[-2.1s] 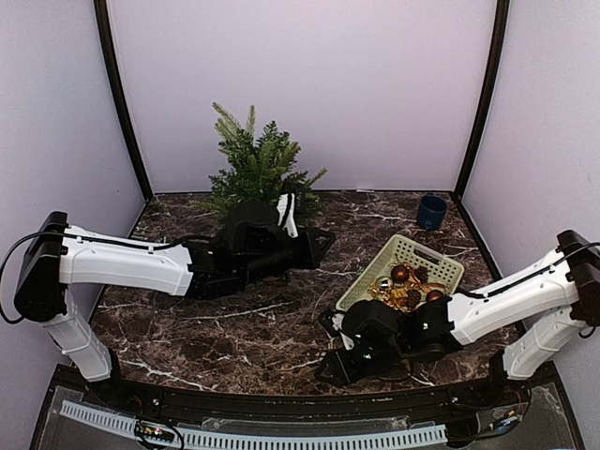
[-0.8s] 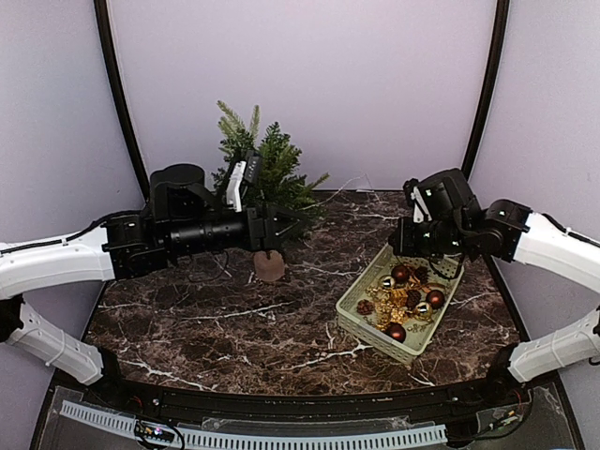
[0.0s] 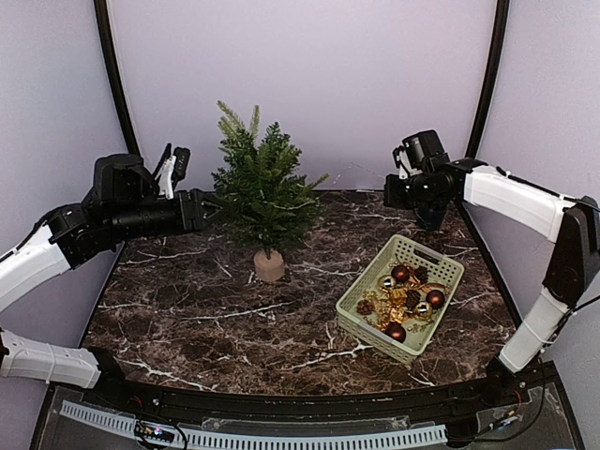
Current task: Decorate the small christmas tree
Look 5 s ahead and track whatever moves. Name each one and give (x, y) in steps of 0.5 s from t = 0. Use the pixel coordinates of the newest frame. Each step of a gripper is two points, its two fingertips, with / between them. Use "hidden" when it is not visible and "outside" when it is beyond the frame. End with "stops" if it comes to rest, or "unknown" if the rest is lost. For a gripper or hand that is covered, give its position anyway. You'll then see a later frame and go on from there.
small christmas tree: (265, 192) (265, 192) (265, 193) (265, 193) (265, 195) (265, 197) (265, 197) (263, 197) (260, 197) (256, 197) (253, 197)
thin wire fairy lights: (314, 201) (314, 201) (315, 198) (316, 192) (310, 179) (305, 202) (299, 223) (296, 229) (292, 230) (288, 232) (286, 234)
robot's left gripper: (215, 211)/(228, 207) (255, 247)/(270, 242) (262, 249)/(276, 244) (260, 240)/(266, 237) (256, 240)/(257, 240) (251, 239)/(253, 238) (249, 239)/(251, 239) (238, 235)/(239, 235) (224, 232)/(225, 232) (217, 230)/(222, 231) (198, 234)/(210, 237)
robot's right gripper: (386, 199)/(386, 199) (381, 194)/(381, 194) (384, 198)/(384, 198) (384, 191)/(384, 191) (379, 200)/(379, 200) (377, 263)/(377, 263) (384, 292)/(384, 292) (387, 299)/(387, 299) (392, 293)/(392, 293) (382, 282)/(382, 282) (380, 281)/(380, 281)

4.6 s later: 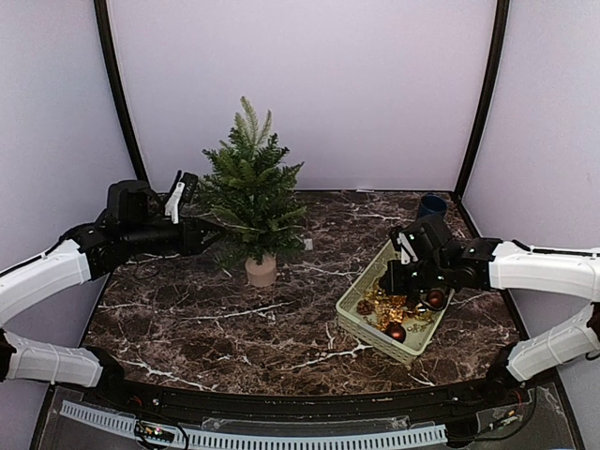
small christmas tree: (253, 197) (252, 197) (252, 197) (250, 195) (248, 192) (247, 191) (247, 191) (247, 191) (246, 191) (241, 191) (237, 191)
thin wire fairy lights: (287, 233) (285, 235) (285, 235) (280, 231) (273, 227) (269, 225) (267, 224) (267, 224) (267, 225) (264, 236) (258, 238)
robot's left gripper: (213, 228)/(224, 231) (204, 250)/(217, 252) (219, 270)/(230, 270) (221, 265)/(222, 265) (203, 250)/(204, 250) (194, 242)/(196, 242) (169, 225)/(184, 222) (227, 269)/(247, 268) (242, 256)/(251, 254) (218, 250)/(219, 250) (195, 249)/(196, 249)
robot's right gripper: (381, 282)/(381, 282) (378, 280)/(378, 280) (376, 279)/(376, 279) (368, 285)/(368, 285) (357, 276)/(357, 276) (342, 263)/(342, 263) (339, 264)/(339, 264) (337, 263)/(337, 263) (337, 262)/(337, 262) (332, 267)/(332, 267) (319, 250)/(319, 250)

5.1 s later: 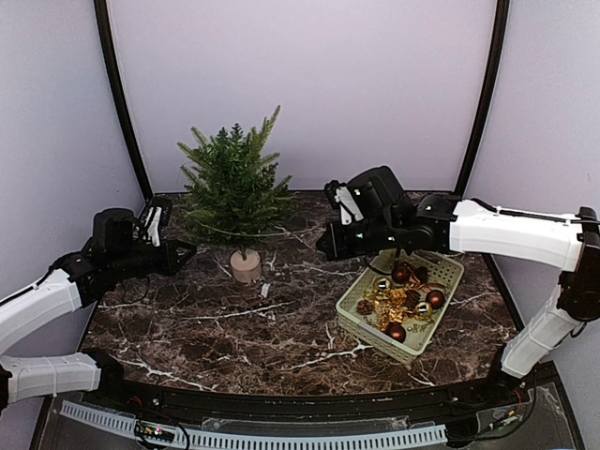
robot's left gripper: (194, 249)/(195, 249) (192, 249)/(196, 250) (168, 235)/(188, 238) (259, 261)/(281, 272) (284, 216)/(303, 232) (290, 240)/(299, 256) (295, 239)/(299, 248) (294, 243)/(295, 245) (290, 244)/(290, 245) stops
robot's right gripper: (318, 246)/(318, 246) (303, 257)/(303, 257) (295, 258)/(295, 258) (300, 258)/(300, 258) (301, 263)/(301, 263) (301, 263)/(301, 263) (301, 262)/(301, 262) (300, 261)/(303, 261) (347, 231)/(369, 236) (358, 241)/(381, 248) (371, 260)/(389, 263)

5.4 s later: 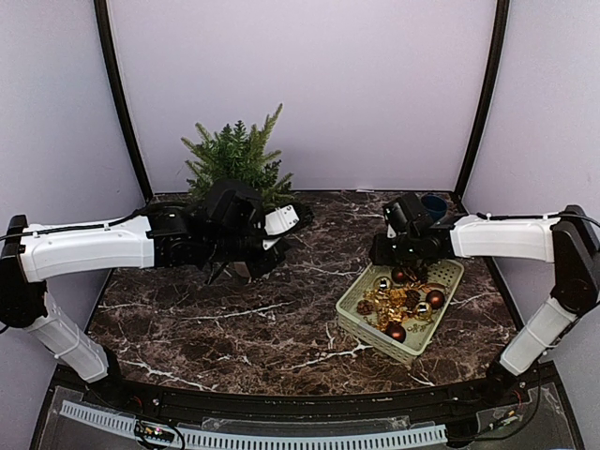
thin wire fairy lights: (266, 238) (268, 237) (277, 232) (295, 216) (295, 205) (290, 200) (277, 199) (264, 201) (255, 202) (258, 202) (261, 211)
pale green basket of ornaments: (400, 298) (411, 286) stops
robot's left gripper: (287, 245)/(288, 246) (287, 245)/(288, 246) (284, 242)/(285, 243) (272, 221)/(291, 248) (252, 169)/(276, 196) (206, 118)/(235, 128) (169, 107)/(196, 103) (201, 90)/(221, 89) (235, 98)/(251, 99) (239, 97)/(257, 99) (176, 93)/(202, 91)
robot's right gripper: (371, 254)/(385, 256) (374, 249)/(374, 250) (384, 235)/(384, 235) (395, 167)/(395, 167) (399, 129)/(399, 129) (375, 122)/(375, 122) (343, 110)/(343, 110) (307, 109)/(307, 109) (285, 104)/(285, 104) (291, 116)/(300, 118) (330, 151)/(360, 157)

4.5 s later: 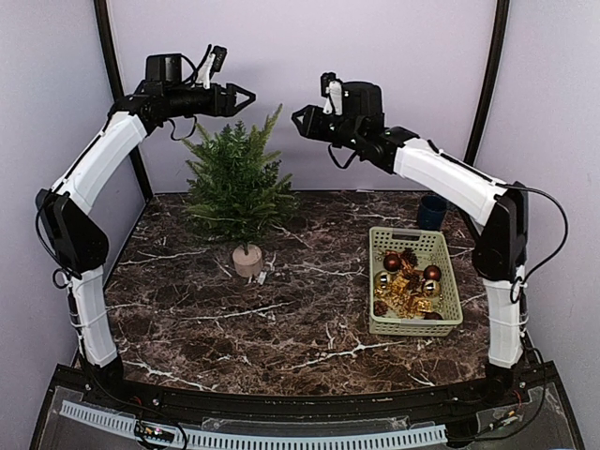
thin wire fairy lights: (258, 202) (261, 211) (262, 221) (262, 227) stops
robot's left gripper: (237, 95)/(255, 98) (173, 97)/(199, 95) (151, 178)/(176, 168) (175, 222)/(194, 211) (184, 231)/(202, 219) (179, 240)/(196, 228) (182, 252)/(198, 242) (187, 263)/(202, 254) (200, 262)/(214, 254) (211, 254)/(216, 251) (204, 254)/(204, 254)
robot's right gripper: (294, 117)/(305, 119) (330, 159)/(361, 165) (318, 213)/(346, 219) (327, 240)/(355, 248) (320, 238)/(343, 246) (327, 234)/(349, 243) (332, 233)/(346, 239) (336, 232)/(336, 233) (342, 218)/(342, 218) (345, 209)/(345, 209) (366, 192)/(366, 192)

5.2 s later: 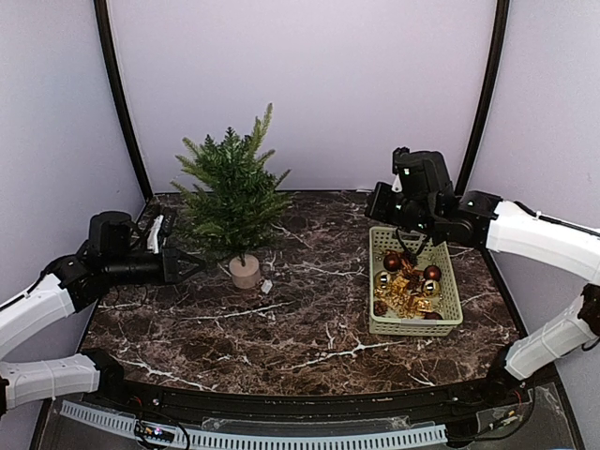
small christmas tree: (232, 198) (230, 211) (231, 211) (231, 211) (231, 211) (231, 211) (231, 212) (231, 213) stops
thin wire fairy lights: (262, 231) (261, 242) (258, 231) (251, 225) (245, 218) (241, 214) (241, 214) (241, 214) (243, 209) (244, 202) (245, 200)
robot's left gripper: (204, 265)/(204, 265) (193, 281)/(193, 280) (164, 255)/(179, 252) (133, 171)/(156, 165) (179, 105)/(199, 102) (226, 99)/(236, 92) (245, 112)/(254, 97) (253, 104)/(256, 97) (254, 94)/(254, 94) (245, 79)/(246, 79) (241, 80)/(242, 80)
robot's right gripper: (369, 200)/(369, 200) (368, 203)/(368, 203) (346, 161)/(346, 161) (316, 137)/(316, 137) (280, 119)/(280, 119) (254, 110)/(254, 110) (249, 111)/(249, 111) (246, 116)/(246, 116) (251, 128)/(259, 127) (270, 114)/(292, 114) (308, 105)/(336, 113)

